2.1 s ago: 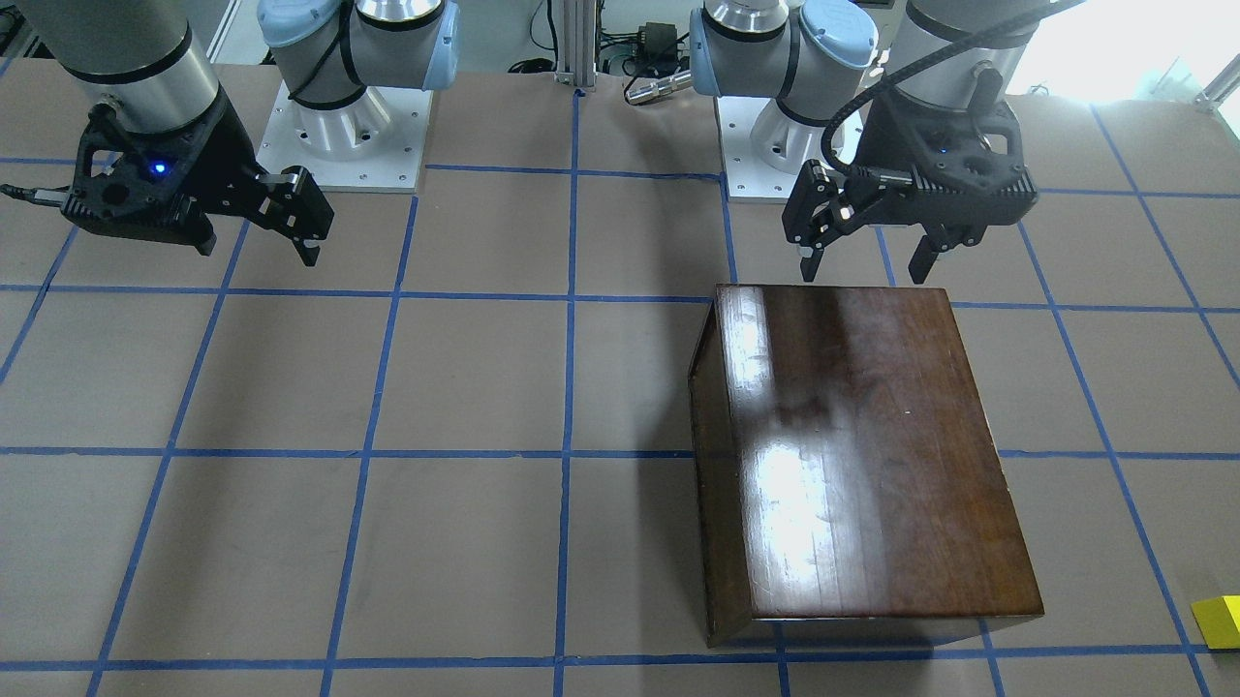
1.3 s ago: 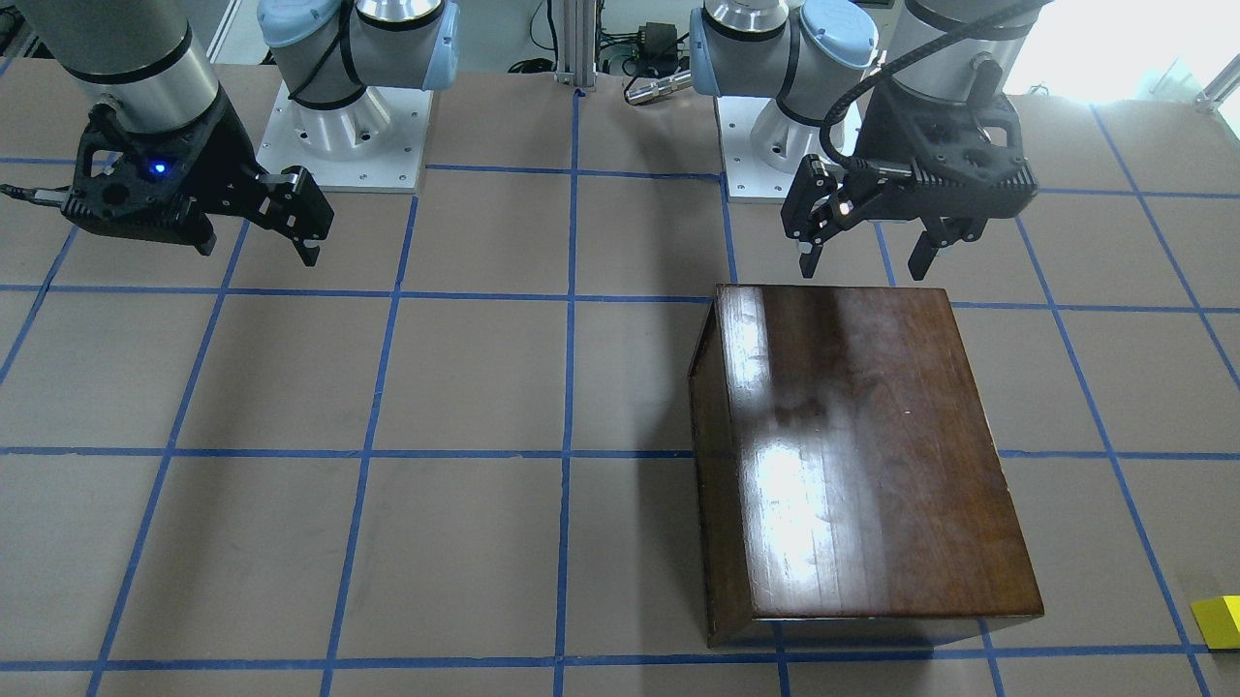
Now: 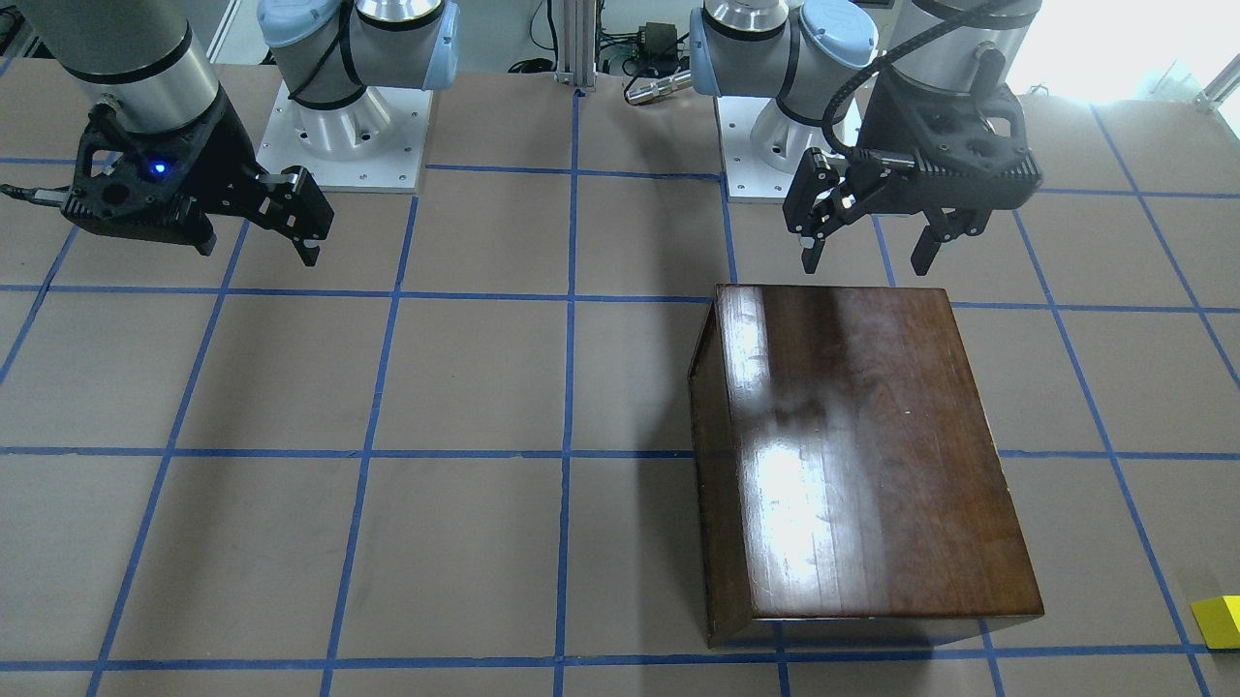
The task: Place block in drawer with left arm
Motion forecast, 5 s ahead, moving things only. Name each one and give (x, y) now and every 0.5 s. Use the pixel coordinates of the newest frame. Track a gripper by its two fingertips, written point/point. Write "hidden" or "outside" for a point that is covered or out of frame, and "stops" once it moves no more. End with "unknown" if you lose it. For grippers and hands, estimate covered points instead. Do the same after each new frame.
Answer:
robot's left gripper: (910, 271)/(810, 269) (938, 284)/(839, 283) (1024, 332)/(928, 322) (1090, 391)/(1003, 376) (1096, 441)/(1023, 425) (1093, 457)/(1030, 442) (1056, 466)/(1001, 452) (1029, 466)/(978, 452) stops

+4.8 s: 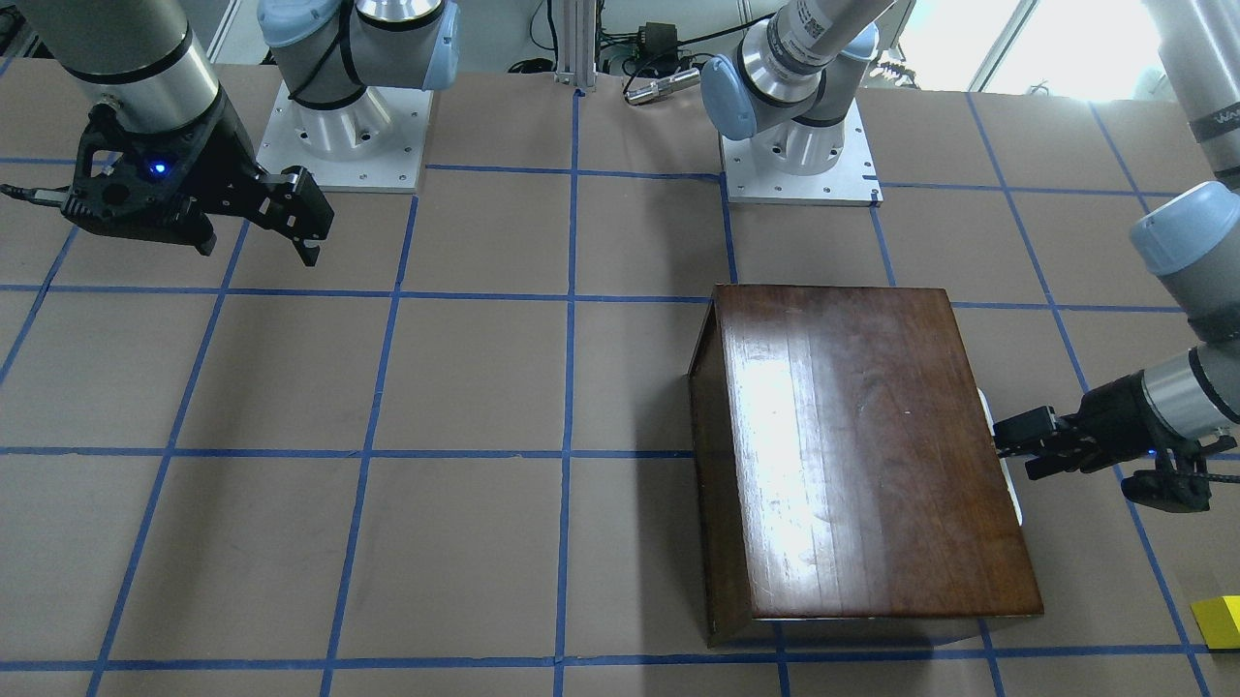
wooden drawer: (864, 461) (872, 461) (881, 461) (890, 461) (908, 461) (926, 461) (941, 460) (952, 459) (954, 459) (959, 459) (966, 460)
robot's left gripper: (1022, 472)/(973, 459) (1032, 471)/(981, 458) (1047, 471)/(994, 459) (1057, 472)/(1007, 461) (1082, 466)/(1031, 455) (1094, 466)/(1041, 454) (1100, 463)/(1047, 452) (1113, 459)/(1059, 447) (1115, 458)/(1061, 447) (1121, 458)/(1066, 446) (1131, 458)/(1075, 447)

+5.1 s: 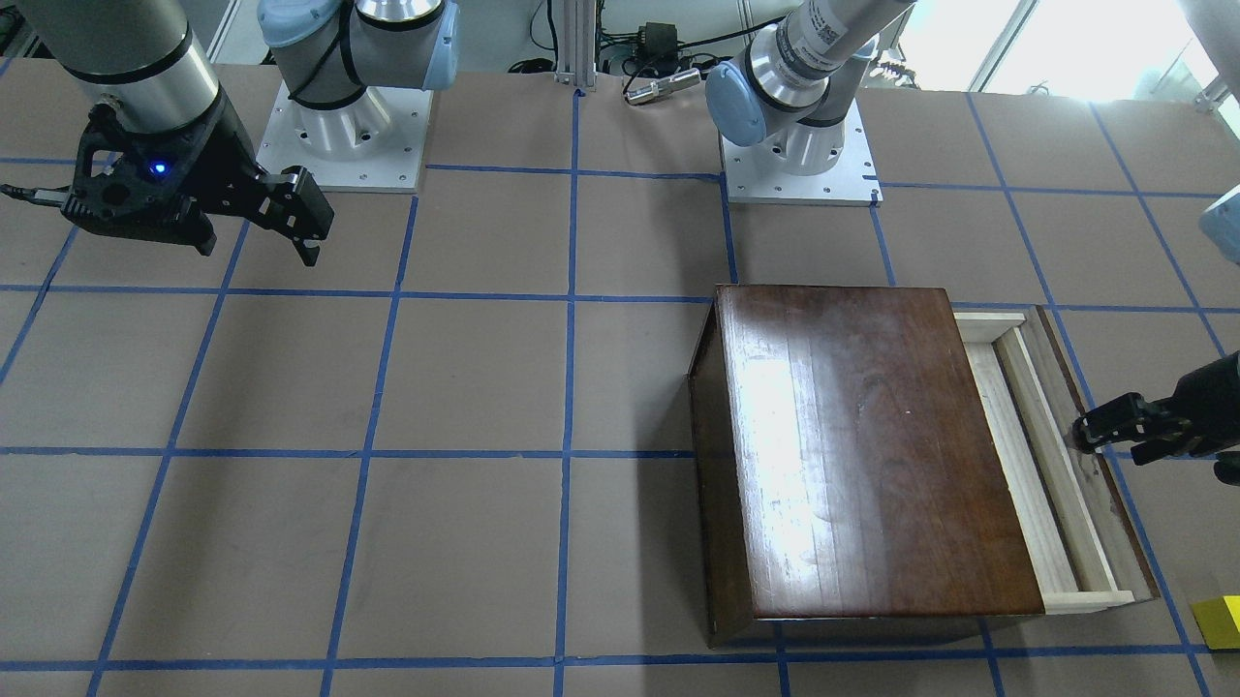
robot's left gripper: (1133, 458)/(1077, 447) (1138, 457)/(1082, 446) (1144, 455)/(1088, 444) (1149, 452)/(1093, 441) (1157, 452)/(1096, 441) (1180, 454)/(1114, 443) (1222, 468)/(1151, 458) outside/(1208, 514) outside/(1233, 578) outside/(1230, 608) outside/(1216, 622)

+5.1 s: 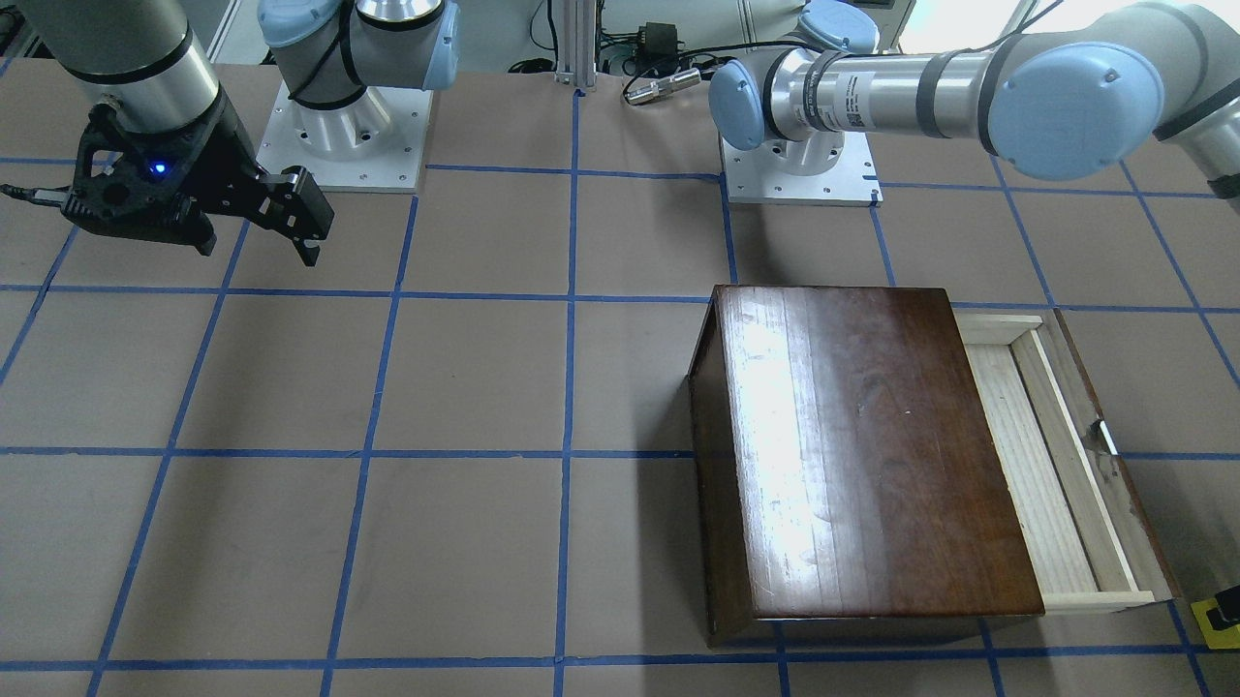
yellow block: (1223, 622) (1227, 600) (1231, 578) (1225, 548) (1171, 480) (1117, 412) (1078, 422) (1042, 439) (1027, 447) stops
robot's left gripper: outside/(1214, 623) outside/(1219, 625) outside/(1229, 596) outside/(1222, 524) (1234, 452)/(1186, 447) (1124, 407)/(1079, 405) (1073, 417)/(1028, 414) (1050, 442)/(1007, 438) (1042, 455)/(999, 451) (1081, 445)/(1007, 439) (1101, 374)/(1018, 366)

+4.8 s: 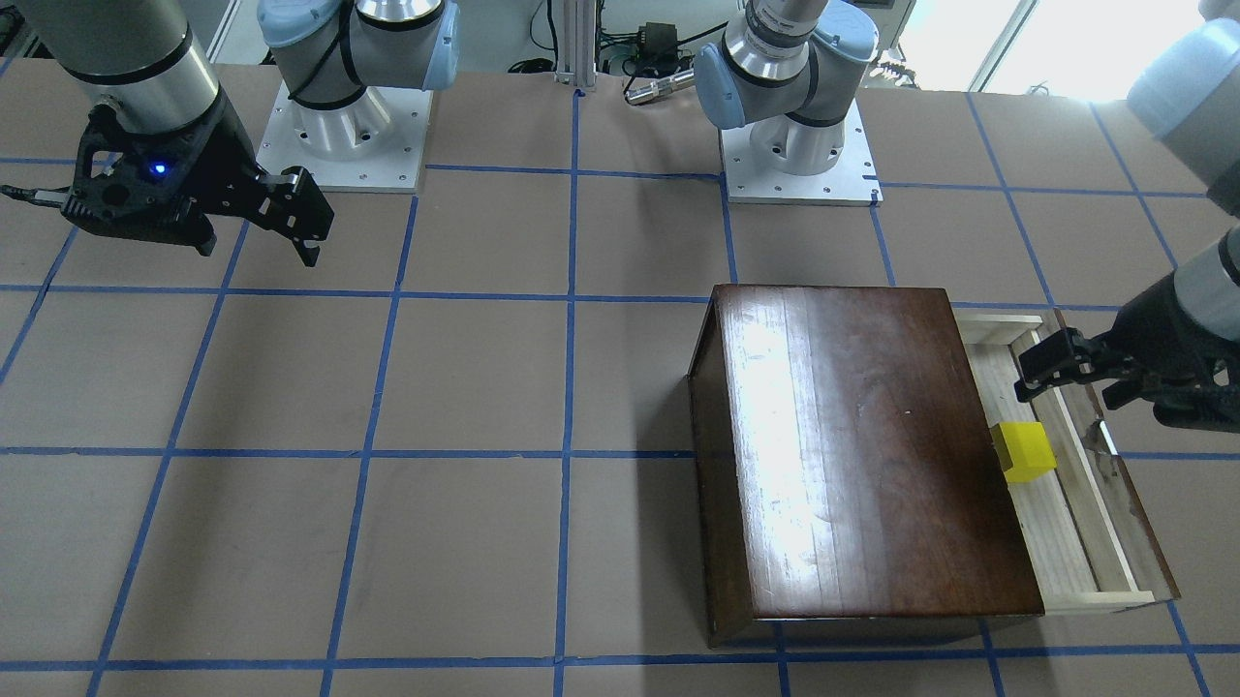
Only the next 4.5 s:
robot's left gripper: (1099, 407)/(1018, 400) (1105, 320)/(1018, 311) (1068, 247)/(976, 236) (988, 226)/(893, 221) (927, 225)/(832, 226) (908, 248)/(814, 250) (909, 256)/(815, 258) stops

